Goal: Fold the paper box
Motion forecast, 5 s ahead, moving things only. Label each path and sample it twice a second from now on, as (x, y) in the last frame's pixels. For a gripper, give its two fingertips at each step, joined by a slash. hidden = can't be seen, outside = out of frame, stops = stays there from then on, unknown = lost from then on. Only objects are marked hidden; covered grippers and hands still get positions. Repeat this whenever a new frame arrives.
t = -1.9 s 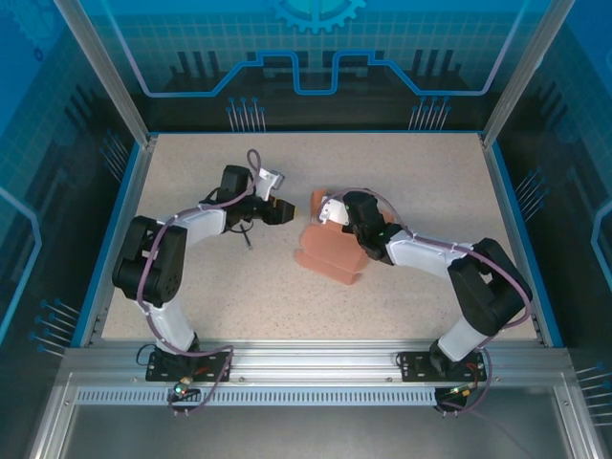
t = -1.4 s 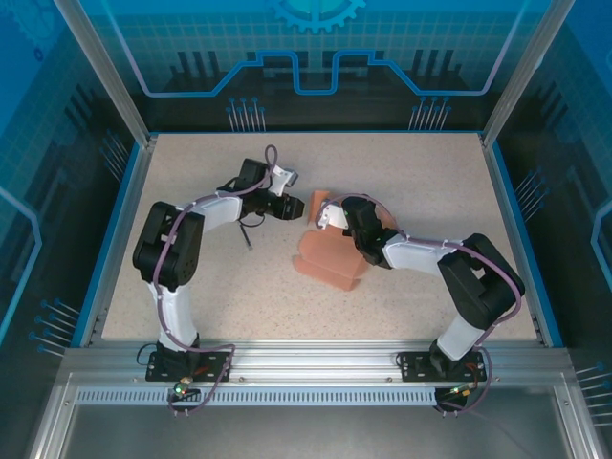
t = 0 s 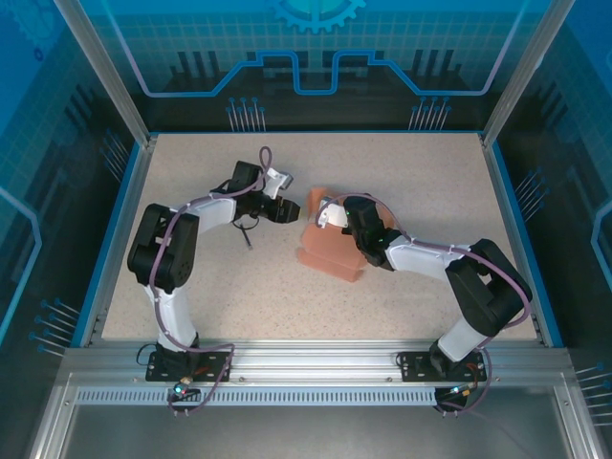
robot's left gripper: (291, 210)/(301, 213) (296, 203)/(306, 207) (306, 207)/(315, 211) (310, 208)/(318, 212) (314, 208)/(322, 213) (317, 216)/(324, 220) stops

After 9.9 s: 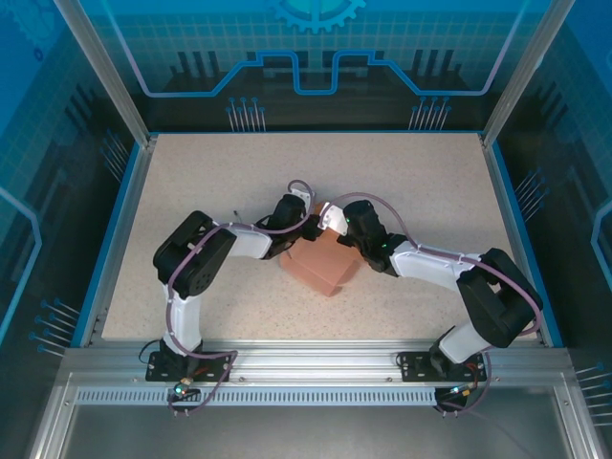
robot's left gripper: (310, 218)/(321, 220) (308, 218)/(323, 222) (311, 217)/(319, 220) (317, 219)/(319, 220) (317, 220)/(318, 221) (320, 226)/(321, 227) (320, 226)/(321, 227) (319, 226)/(322, 228) (320, 226)/(321, 227) (309, 217)/(311, 218) (304, 219)/(305, 220)
robot's right gripper: (346, 214)/(347, 214) (349, 215)/(349, 215) (348, 215)/(349, 215) (349, 215)/(349, 215) (340, 219)/(349, 208) (339, 196)/(349, 190) (328, 208)/(336, 205) (328, 210)/(336, 207) (330, 209)/(339, 206) (359, 195)/(371, 191) (358, 224)/(371, 218)

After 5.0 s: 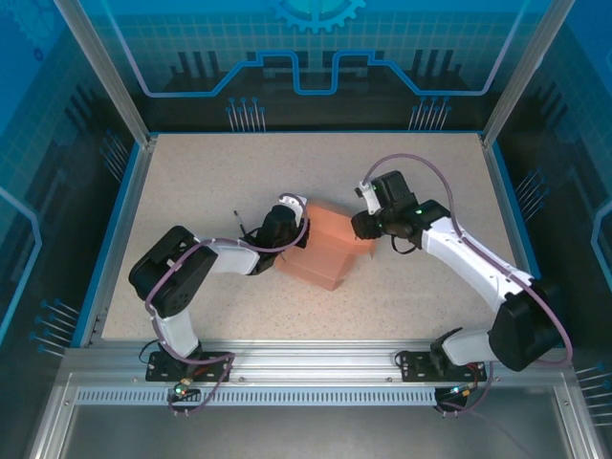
robot's right gripper: (358, 224)/(371, 219) (352, 231)/(364, 227) (338, 222)/(348, 220) (339, 222)/(352, 220) (344, 222)/(359, 218) (336, 233)/(351, 229) (350, 237)/(366, 235) (346, 236)/(363, 234) (352, 242)/(369, 238) (347, 241)/(365, 239) (346, 237)/(363, 237)

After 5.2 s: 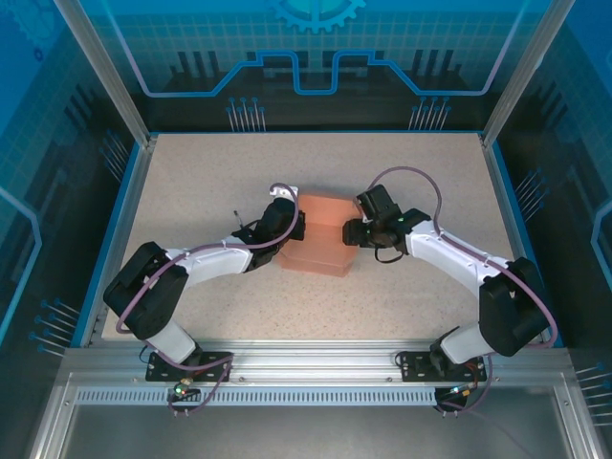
salmon-pink paper box: (319, 233) (318, 234) (317, 235) (317, 235) (317, 234) (313, 228) (308, 223) (307, 225) (308, 227) stops
robot's left gripper: (295, 212)/(296, 212) (295, 212)/(296, 212) (295, 212)/(296, 212) (295, 213)/(296, 213) (295, 212)/(296, 212) (287, 210)/(289, 210) (281, 207)/(282, 207) (282, 207)/(283, 207) (283, 208)/(284, 208) stops
robot's right gripper: (349, 235)/(366, 236) (349, 233)/(366, 234) (342, 227)/(356, 228) (332, 229)/(346, 229) (339, 229)/(355, 226) (357, 208)/(375, 202) (376, 212)/(393, 211) (352, 215)/(364, 213) (345, 217)/(357, 214) (338, 218)/(348, 215) (333, 219)/(343, 215)

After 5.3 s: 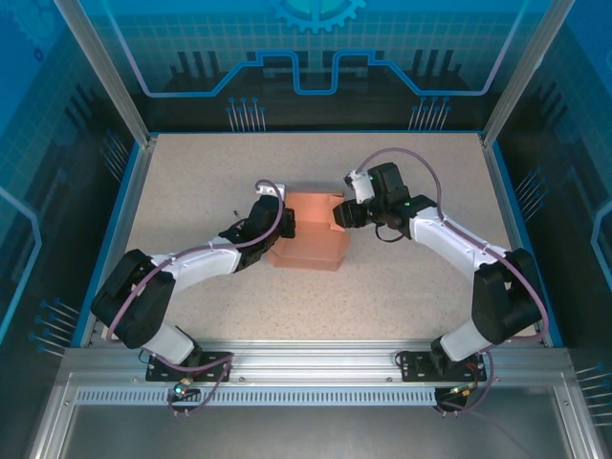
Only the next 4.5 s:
salmon-pink paper box: (310, 230) (314, 229) (317, 229) (321, 229) (320, 230) (316, 230) (320, 230) (323, 230) (321, 231) (317, 233)
robot's right gripper: (335, 214)/(347, 210) (337, 212)/(347, 209) (345, 209)/(350, 208) (349, 206)/(353, 205) (346, 210)/(354, 207) (342, 206)/(357, 202) (349, 203)/(354, 202) (352, 201)/(354, 200) (349, 206)/(357, 204) (337, 206)/(357, 202)

